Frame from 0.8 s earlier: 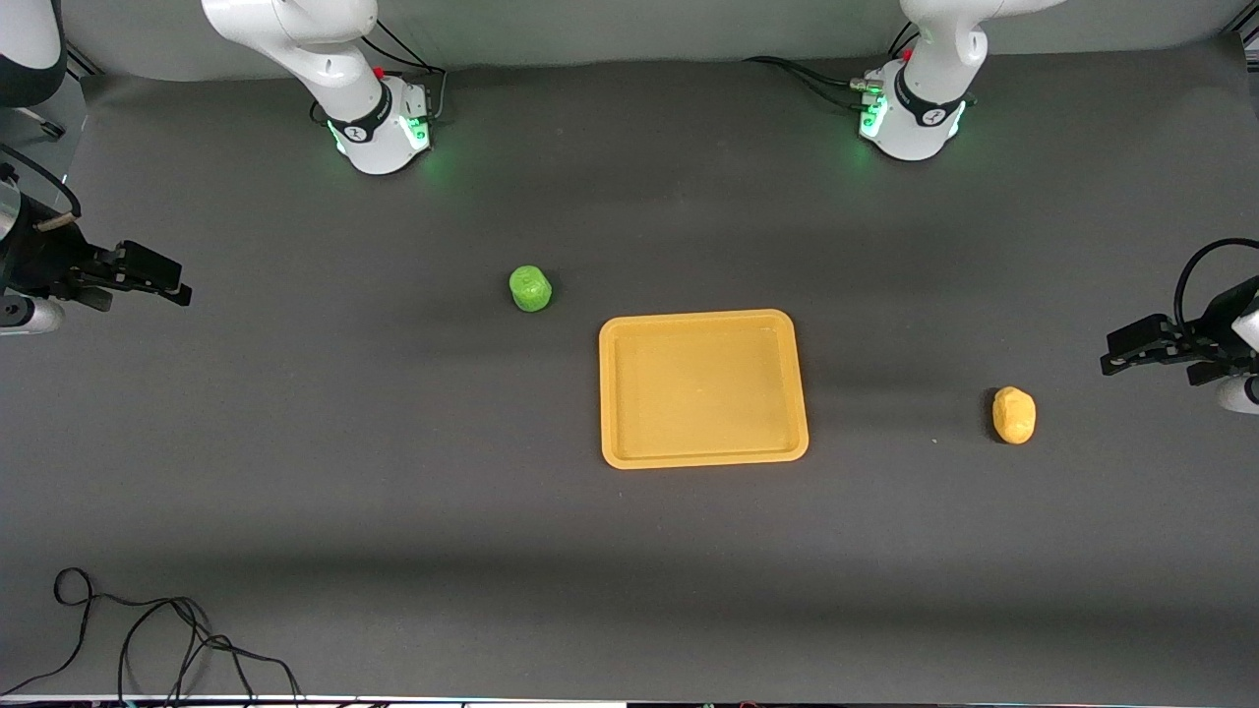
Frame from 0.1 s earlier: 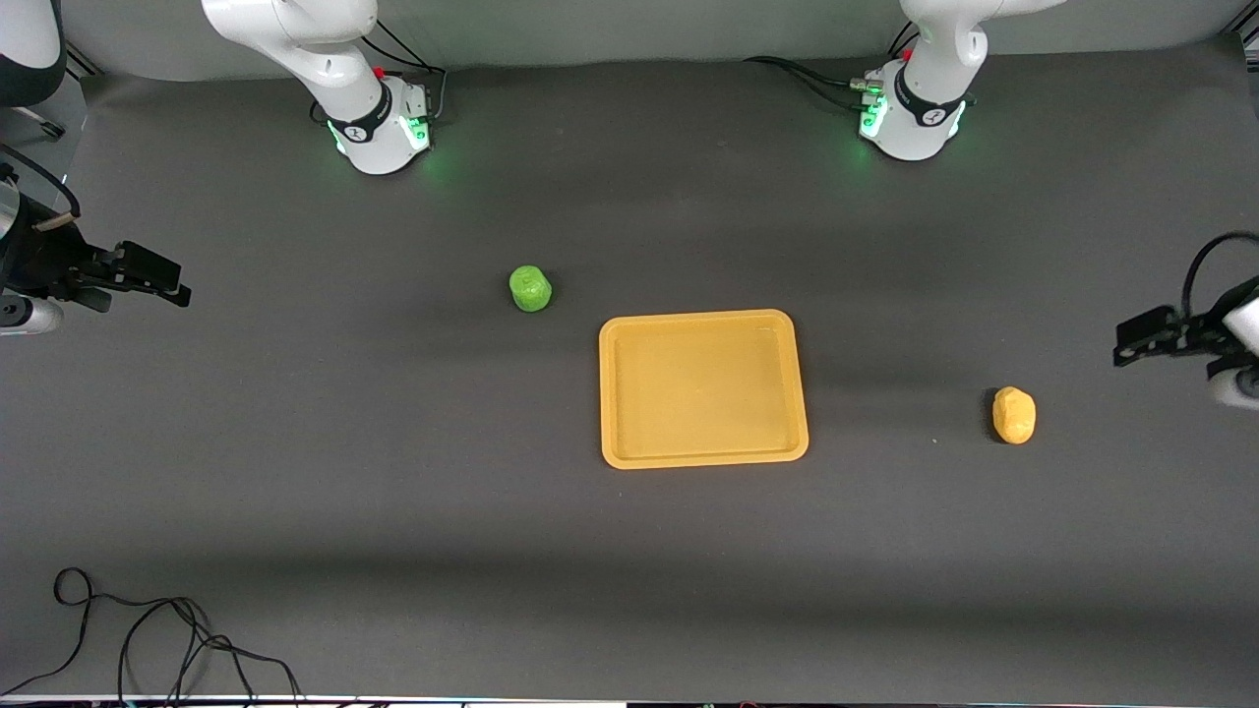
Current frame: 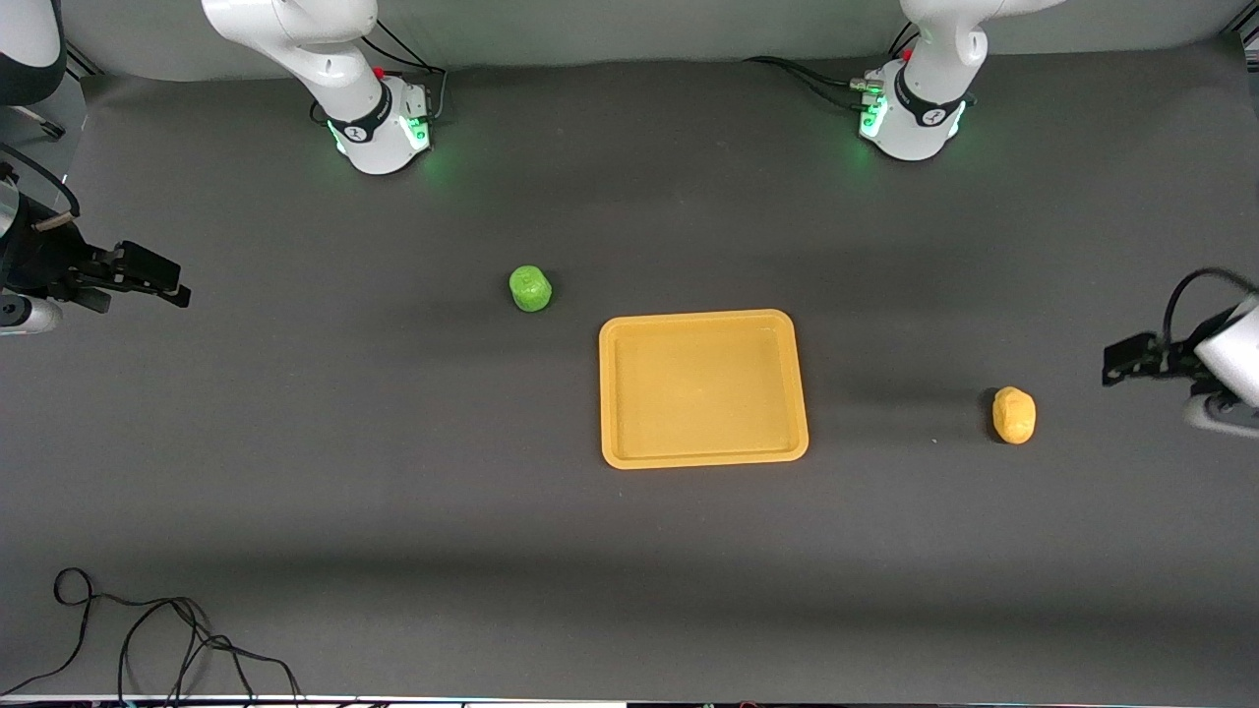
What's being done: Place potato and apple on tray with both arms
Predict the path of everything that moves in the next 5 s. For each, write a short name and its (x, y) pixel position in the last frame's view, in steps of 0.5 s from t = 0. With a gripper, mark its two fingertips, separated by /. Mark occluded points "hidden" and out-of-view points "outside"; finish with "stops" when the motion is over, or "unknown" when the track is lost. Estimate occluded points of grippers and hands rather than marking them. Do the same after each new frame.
yellow potato: (1013, 415) (1013, 415) (1009, 414) (915, 397) (820, 382) hidden hidden hidden (771, 378) stops
green apple: (529, 287) (529, 287) (529, 287) (529, 287) (529, 287) (529, 287) (529, 287) (530, 290) (530, 294) (506, 272) (552, 302)
robot's left gripper: (1110, 377)/(1193, 392) (1040, 392)/(1098, 408) (993, 406)/(1033, 421) (954, 400)/(987, 410) (798, 372)/(832, 379) (746, 370)/(778, 374) (760, 375)/(793, 377) (754, 378)/(804, 382) (901, 393)/(969, 397) (1171, 327)/outside (1153, 336)/(1242, 348)
robot's right gripper: (111, 305)/(184, 300) (107, 309)/(181, 303) (148, 315)/(221, 306) (322, 281)/(393, 278) (453, 226)/(517, 226) (465, 210)/(523, 209) (492, 266)/(542, 266) (505, 292)/(552, 293) (514, 300)/(551, 301) (479, 271)/(525, 275) (513, 298)/(565, 300)

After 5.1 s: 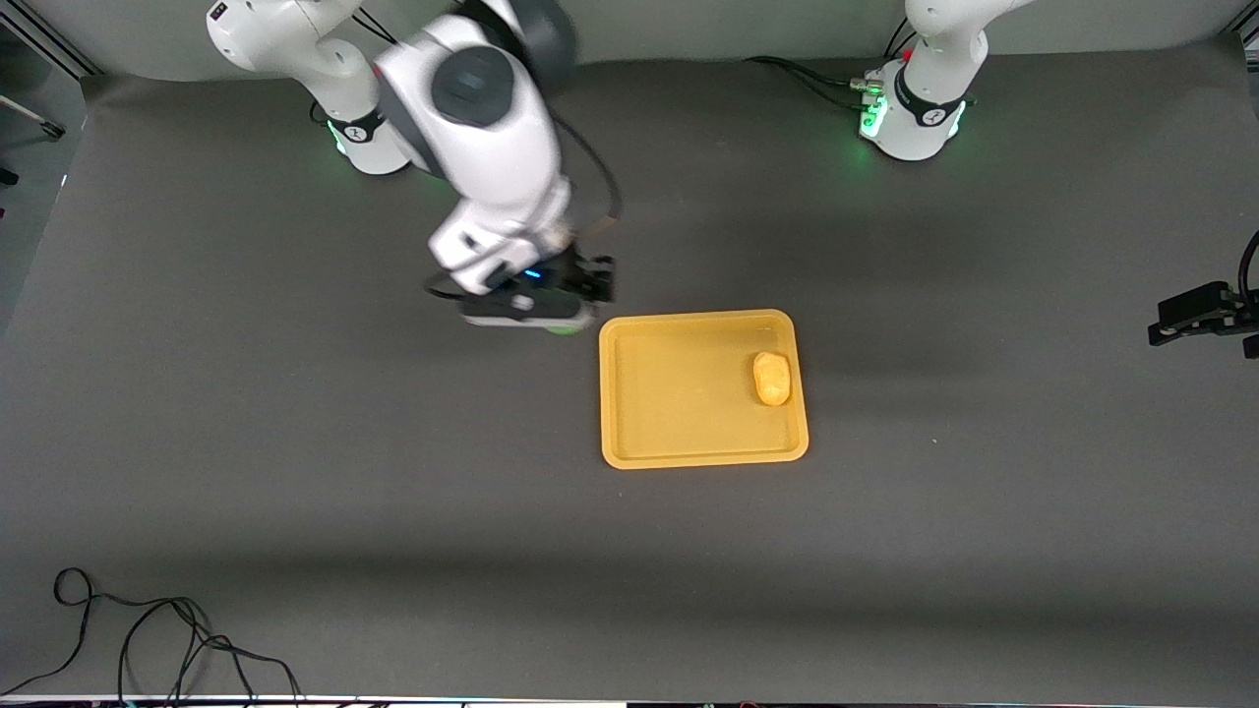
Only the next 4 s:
green apple: (565, 311) hidden hidden hidden (689, 389) stops
robot's left gripper: (1156, 337)/(1245, 348) (1185, 338)/outside (1213, 338)/outside (1190, 341)/outside (1171, 334)/outside (1140, 334)/(1230, 351) (1120, 335)/(1212, 345) (1110, 334)/(1203, 344) (1107, 335)/(1199, 344)
robot's right gripper: (539, 309)/(591, 311) (680, 319)/(726, 318) (679, 375)/(720, 374) (668, 393)/(710, 393) (661, 375)/(718, 377) (554, 325)/(626, 333) (310, 309)/(387, 318) (123, 302)/(195, 306) (101, 308)/(173, 312)

